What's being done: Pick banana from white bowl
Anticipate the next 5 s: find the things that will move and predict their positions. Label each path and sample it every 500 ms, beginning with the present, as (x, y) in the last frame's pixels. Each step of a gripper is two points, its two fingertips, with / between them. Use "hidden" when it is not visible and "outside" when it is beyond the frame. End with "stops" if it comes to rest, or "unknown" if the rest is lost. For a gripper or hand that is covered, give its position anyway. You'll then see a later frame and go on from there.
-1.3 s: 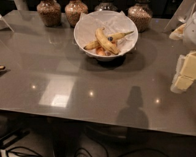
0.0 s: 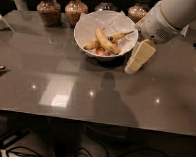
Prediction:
curved yellow banana: (105, 42) (105, 42) (105, 42) (105, 42) (105, 42) (105, 42) (105, 42) (105, 42) (106, 41) (106, 40) (106, 37)
robot gripper: (129, 72)/(135, 27) (112, 64)/(124, 23) (102, 60)/(118, 22) (95, 54)/(114, 24) (95, 45)/(112, 26) (97, 41)/(111, 28) (97, 44)/(111, 30) (97, 47)/(111, 33) (100, 48)/(110, 38) (101, 46)/(109, 39) (101, 44)/(110, 36)

